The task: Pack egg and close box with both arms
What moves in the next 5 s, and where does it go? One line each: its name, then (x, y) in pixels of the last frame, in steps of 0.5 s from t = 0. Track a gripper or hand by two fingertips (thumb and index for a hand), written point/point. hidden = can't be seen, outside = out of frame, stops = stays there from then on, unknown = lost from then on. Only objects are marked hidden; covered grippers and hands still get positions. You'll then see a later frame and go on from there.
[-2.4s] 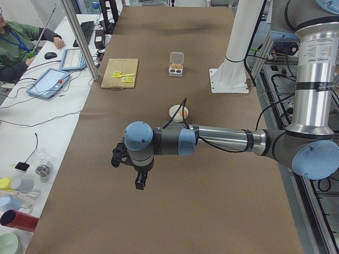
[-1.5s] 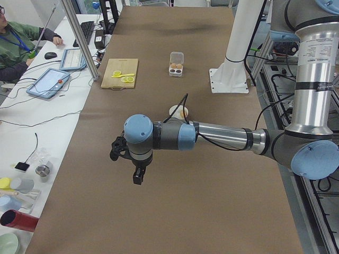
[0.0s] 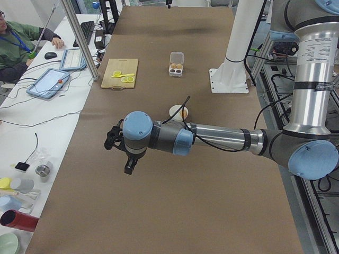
hand on the left: (33, 58)/(35, 57) (32, 58)/(35, 58) (32, 59)/(34, 59) (31, 59)/(34, 59) (31, 59)/(34, 59) (31, 59)/(34, 59) (31, 58)/(34, 59) (30, 53)/(34, 55) (33, 50)/(36, 52) (36, 46)/(39, 49) (38, 43)/(41, 46)
hand on the right: (55, 45)/(59, 48) (59, 46)/(64, 47) (62, 47)/(69, 46) (65, 48)/(73, 46) (65, 48)/(73, 46) (65, 48)/(73, 46) (64, 47)/(72, 46) (60, 44)/(65, 46) (59, 44)/(63, 45) (57, 43)/(61, 44) (56, 42)/(59, 43)
robot's left gripper: (131, 169)/(139, 150) (133, 147)/(144, 131) (141, 130)/(154, 119) (150, 120)/(164, 112) (159, 115)/(172, 110) (166, 110)/(179, 105) (170, 111)/(181, 107) (174, 114)/(183, 110) (176, 114)/(186, 111) (177, 116)/(186, 112) (178, 117)/(185, 113)
robot's right gripper: (169, 10)/(167, 6) (165, 14)/(163, 10) (163, 18)/(161, 14) (162, 20)/(160, 16) (162, 20)/(160, 16) (161, 23)/(160, 20) stops

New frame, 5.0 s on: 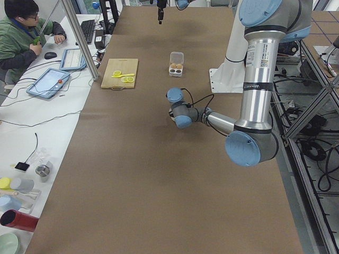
hand on the left: (38, 43)/(41, 46) (34, 46)/(38, 49) (31, 47)/(34, 50) (30, 47)/(33, 50) (32, 47)/(35, 51) (33, 48)/(37, 51) (35, 49)/(38, 52) stops
hand on the right: (56, 42)/(59, 43) (58, 44)/(62, 45) (60, 44)/(64, 45) stops
robot's left gripper: (178, 117)/(185, 113) (180, 116)/(186, 113) (178, 106)/(184, 104) (170, 88)/(176, 85) (168, 76)/(173, 73) (177, 69)/(182, 66) stops

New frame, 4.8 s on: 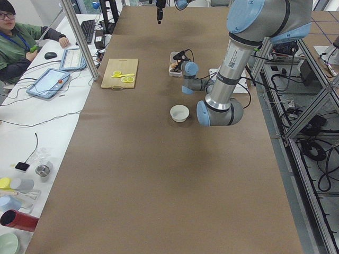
hand on the right: (61, 46)/(66, 47) (61, 46)/(66, 47) (61, 46)/(66, 47) (61, 46)/(66, 47) (61, 46)/(66, 47) (61, 46)/(66, 47) (61, 46)/(66, 47) (61, 46)/(66, 47) (61, 46)/(66, 47) (61, 46)/(66, 47) (54, 45)/(58, 47)
robot's left gripper: (177, 66)/(182, 63) (176, 67)/(182, 63) (176, 66)/(183, 61) (173, 61)/(180, 54) (168, 60)/(174, 51) (158, 63)/(163, 51) (140, 82)/(145, 70) (126, 118)/(135, 106) (118, 142)/(129, 129) (118, 146)/(129, 132) (120, 155)/(130, 140)
robot's right gripper: (159, 25)/(158, 22) (159, 25)/(158, 22) (159, 25)/(158, 21) (159, 25)/(158, 21) (160, 27)/(159, 23) (162, 31)/(162, 28) (167, 37)/(167, 34) (175, 45)/(175, 43) (181, 53)/(181, 53) (182, 63)/(182, 63) (176, 59)/(176, 59)

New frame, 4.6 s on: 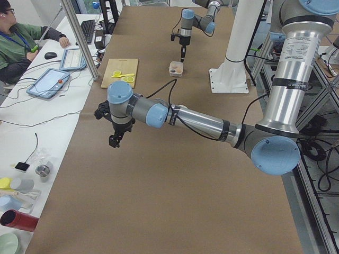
hand on the left: (36, 51)/(39, 52) (35, 50)/(38, 52) (35, 50)/(37, 52) (33, 51)/(35, 54) (31, 48)/(34, 52) (32, 40)/(36, 45) stops
hand on the right: (61, 46)/(66, 47) (53, 45)/(57, 47) (45, 45)/(49, 48) (34, 46)/(39, 50) (28, 49)/(32, 52) (30, 51)/(33, 55) outside outside outside outside outside
robot's left gripper: (118, 146)/(129, 132) (120, 159)/(131, 143) (140, 189)/(147, 170) (157, 196)/(161, 176) (158, 187)/(159, 167) (156, 180)/(157, 161) (158, 182)/(158, 163) (155, 180)/(156, 160) (153, 176)/(155, 157) stops
robot's right gripper: (181, 63)/(181, 63) (175, 57)/(175, 57) (163, 45)/(164, 43) (152, 30)/(153, 25) (147, 18)/(147, 13) (157, 9)/(157, 5) (172, 8)/(172, 4) stops

